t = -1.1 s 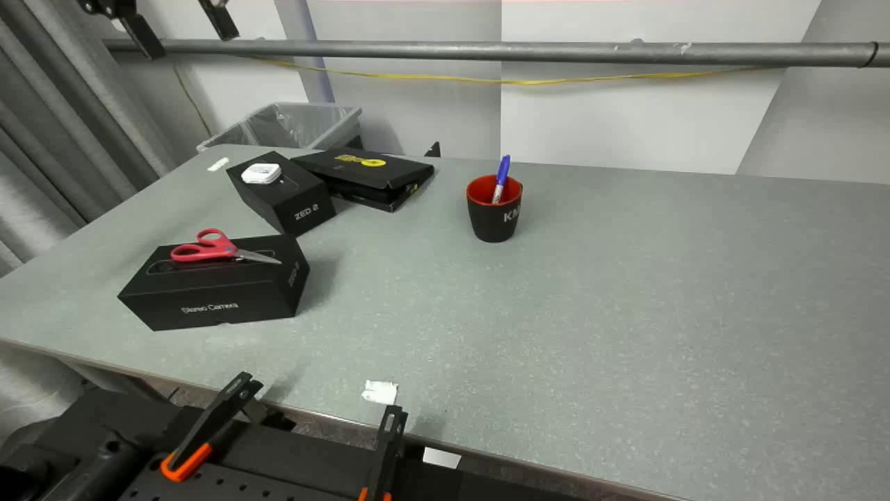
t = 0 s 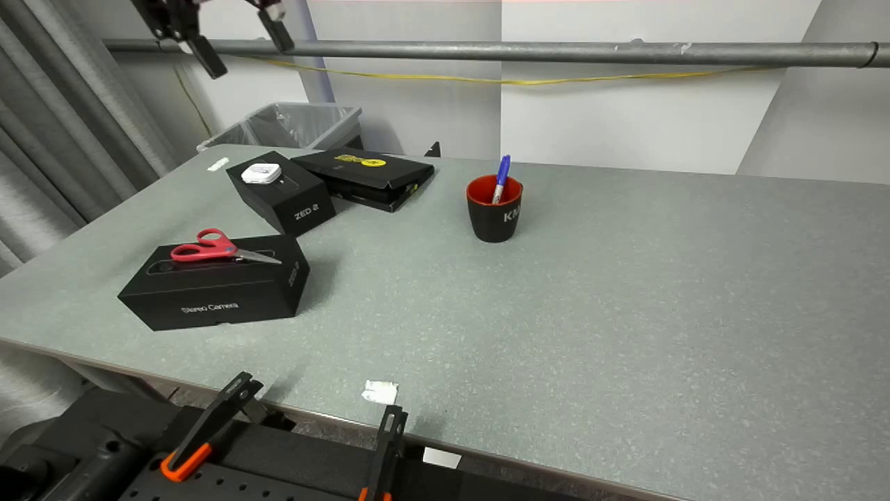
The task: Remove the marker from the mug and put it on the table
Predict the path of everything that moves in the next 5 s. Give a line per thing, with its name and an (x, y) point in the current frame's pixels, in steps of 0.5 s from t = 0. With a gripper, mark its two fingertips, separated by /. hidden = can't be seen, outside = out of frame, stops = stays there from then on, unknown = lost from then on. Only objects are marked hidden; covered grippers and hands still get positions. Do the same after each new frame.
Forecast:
blue-capped marker: (496, 193) (496, 193) (496, 193) (496, 193) (496, 193) (496, 193) (496, 193) (496, 193) (495, 192) (492, 172) (461, 167)
gripper: (290, 49)/(228, 73) (410, 87)/(350, 100) (406, 88)/(348, 102) (482, 110)/(429, 115) (506, 118)/(455, 121) (515, 139)/(466, 140) (524, 155)/(480, 154) (519, 161)/(488, 160) (509, 165)/(502, 164) (517, 142)/(511, 141) (475, 112)/(469, 112)

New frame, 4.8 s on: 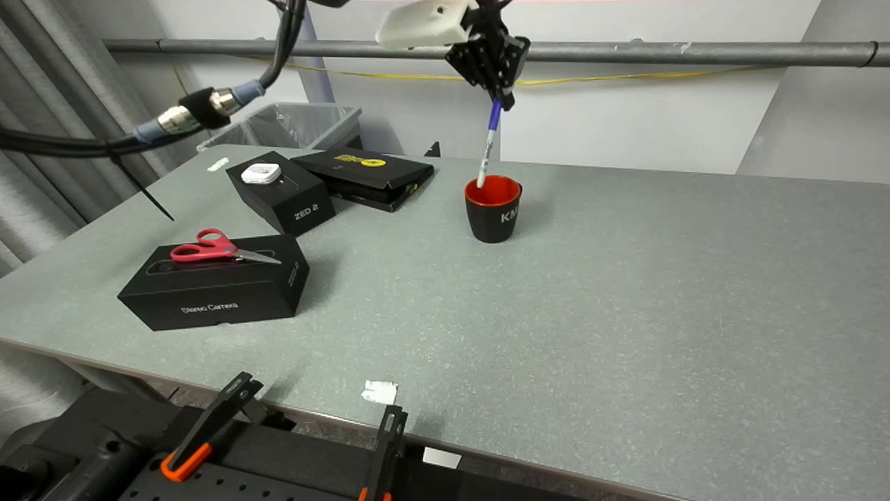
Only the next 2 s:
blue-capped marker: (489, 141) (422, 208) (410, 276) (417, 280) (421, 283)
gripper: (507, 105)/(502, 105) (438, 177)/(433, 177) (431, 246)/(425, 246) (441, 232)/(410, 235) (448, 215)/(406, 220)

